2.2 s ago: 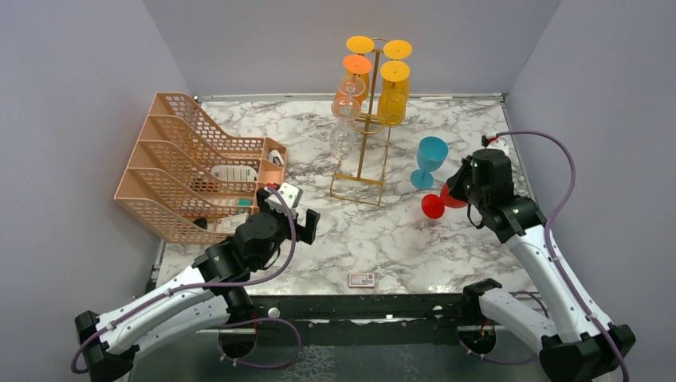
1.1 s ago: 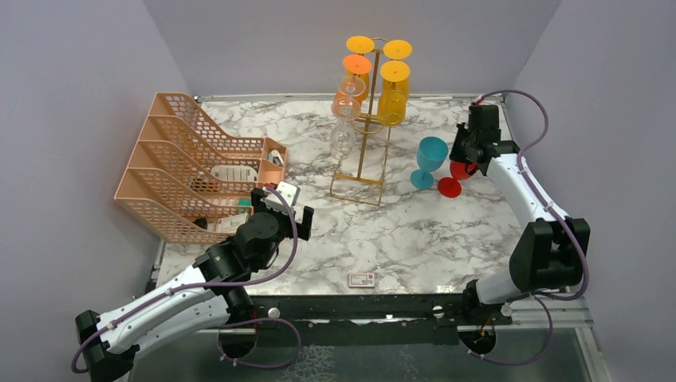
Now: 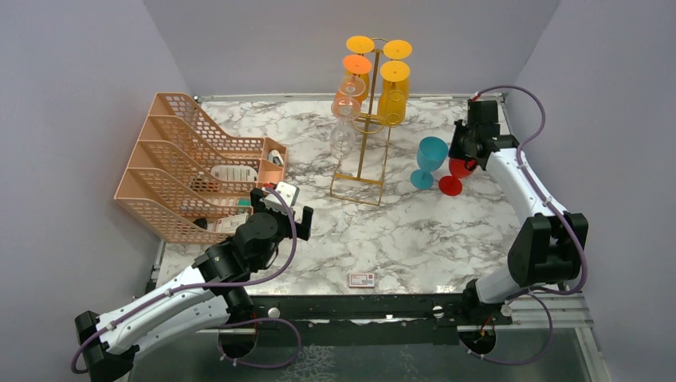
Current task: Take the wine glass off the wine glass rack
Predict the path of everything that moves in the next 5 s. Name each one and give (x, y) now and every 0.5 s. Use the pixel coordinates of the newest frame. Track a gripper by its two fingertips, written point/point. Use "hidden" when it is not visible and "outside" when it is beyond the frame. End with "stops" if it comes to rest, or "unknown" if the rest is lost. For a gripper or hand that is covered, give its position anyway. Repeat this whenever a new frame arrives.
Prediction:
robot's left gripper: (279, 197)/(311, 209) (280, 197)/(312, 210) (280, 198)/(312, 210) (276, 197)/(308, 207) (269, 165)/(299, 167) (262, 143)/(294, 143) (260, 150)/(291, 150) (253, 158)/(285, 157) (260, 164)/(290, 162) (253, 158)/(286, 159) (250, 160)/(283, 161)
robot's right gripper: (451, 152)/(454, 153) (452, 148)/(458, 149) (449, 131)/(470, 137) (427, 126)/(450, 132) (429, 92)/(449, 100) (411, 68)/(421, 81) (407, 64)/(412, 73) (405, 69)/(408, 73) stops

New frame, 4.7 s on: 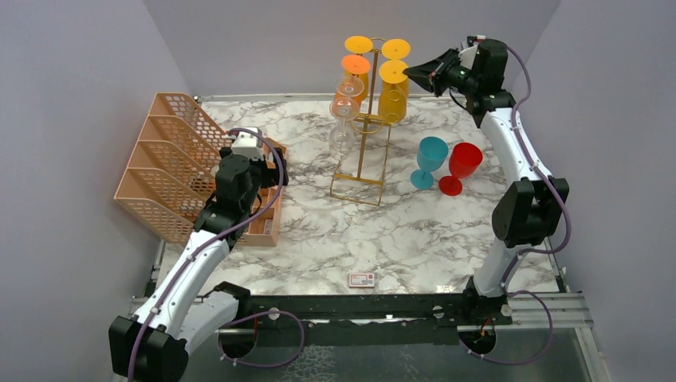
yellow wine glass: (393, 94) (395, 90) (399, 89) (404, 90) (410, 90) (415, 100) (416, 124) (405, 169) (397, 198) (391, 204) (390, 204)
robot's left gripper: (251, 158)/(284, 159) (249, 160)/(282, 161) (249, 160)/(282, 161) (249, 160)/(282, 161) (249, 160)/(282, 161) (249, 160)/(282, 161) (249, 160)/(282, 161) (255, 161)/(288, 163) (312, 175)/(332, 180) (361, 202)/(375, 208) (376, 210)/(385, 212)
robot's right gripper: (403, 73)/(403, 73) (407, 69)/(408, 70) (412, 68)/(412, 68) (415, 70)/(415, 71) (419, 70)/(419, 70) (428, 68)/(428, 68) (435, 104)/(435, 104) (419, 165)/(419, 165) (408, 188)/(408, 188) (402, 193)/(402, 193) (402, 194)/(402, 195)

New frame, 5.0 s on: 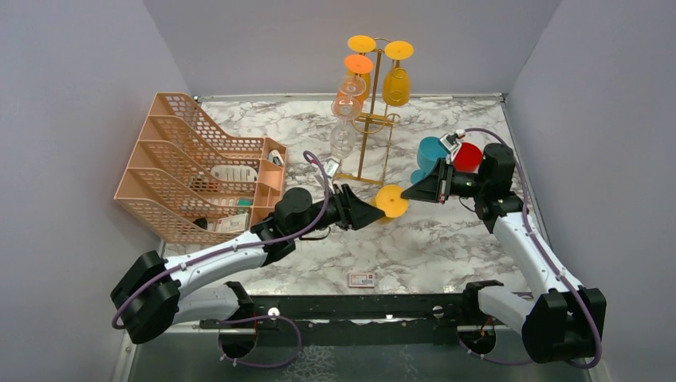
yellow wine glass: (390, 204) (387, 207) (384, 208) (376, 224) (366, 229) (364, 232) (367, 234) (367, 234) (368, 234) (369, 233) (373, 225)
robot's left gripper: (376, 210)/(385, 212) (385, 211)/(386, 211) (387, 220)/(387, 220) (376, 246)/(376, 246) (352, 260)/(352, 261) (348, 269)/(348, 269) (348, 270)/(348, 270) (348, 268)/(348, 268) (348, 268)/(348, 268) (348, 267)/(347, 272) (347, 252)/(347, 279)
robot's right gripper: (402, 194)/(402, 194) (397, 200)/(397, 200) (398, 201)/(397, 201) (397, 191)/(399, 190) (395, 191)/(401, 192) (385, 199)/(389, 200) (362, 204)/(366, 204) (363, 208)/(365, 208) (362, 207)/(365, 207) (366, 208)/(367, 208) (369, 203)/(369, 203)

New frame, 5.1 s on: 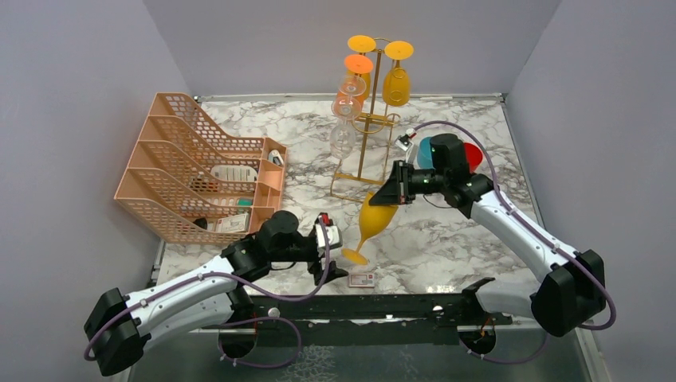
yellow wine glass: (374, 223) (399, 214) (426, 205) (439, 207) (426, 192) (426, 188) stops
robot's left gripper: (343, 240)/(348, 272) (317, 207)/(340, 230) (294, 197)/(322, 216) (288, 194)/(317, 211) stops
robot's right gripper: (370, 202)/(370, 202) (391, 188)/(391, 188) (433, 181)/(434, 181) (441, 185)/(442, 185) (421, 178)/(422, 178) (416, 177)/(417, 177) (416, 175)/(417, 175) (416, 173)/(417, 173) (414, 175)/(421, 174) (411, 173)/(427, 173) (413, 169)/(431, 168)

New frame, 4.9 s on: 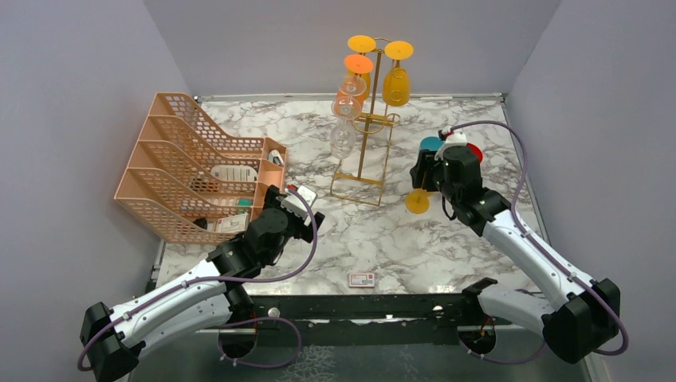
robot's left gripper: (288, 195)/(317, 213) (288, 196)/(317, 213) (268, 187)/(300, 195) (247, 183)/(280, 183) stops
robot's right gripper: (412, 170)/(431, 169) (411, 167)/(430, 166) (407, 161)/(431, 158) (411, 151)/(441, 149) (416, 111)/(442, 119) (418, 72)/(434, 87) (414, 48)/(423, 63) (410, 45)/(413, 50) (410, 49)/(413, 52) (408, 49)/(411, 53) (405, 48)/(406, 49)

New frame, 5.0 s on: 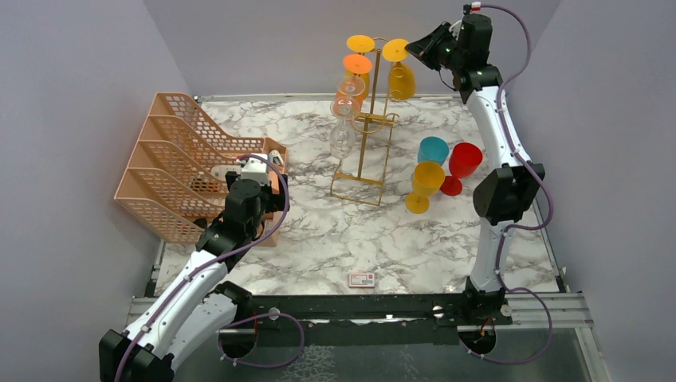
yellow wine glass: (399, 72) (405, 69) (407, 68) (410, 68) (415, 68) (424, 68) (432, 81) (419, 130) (400, 177) (383, 220) (377, 222)
robot's left gripper: (251, 184)/(284, 186) (251, 183)/(284, 186) (251, 183)/(284, 185) (250, 183)/(283, 185) (250, 183)/(283, 185) (250, 183)/(283, 185) (250, 183)/(283, 185) (250, 183)/(283, 185) (274, 187)/(301, 189) (320, 214)/(332, 218) (354, 230)/(364, 236)
robot's right gripper: (405, 48)/(406, 49) (407, 45)/(408, 46) (408, 43)/(409, 43) (413, 43)/(413, 44) (417, 43)/(417, 43) (420, 42)/(420, 43) (440, 53)/(440, 53) (427, 117)/(427, 117) (407, 179)/(408, 179) (385, 216)/(385, 215) (381, 210)/(381, 210)

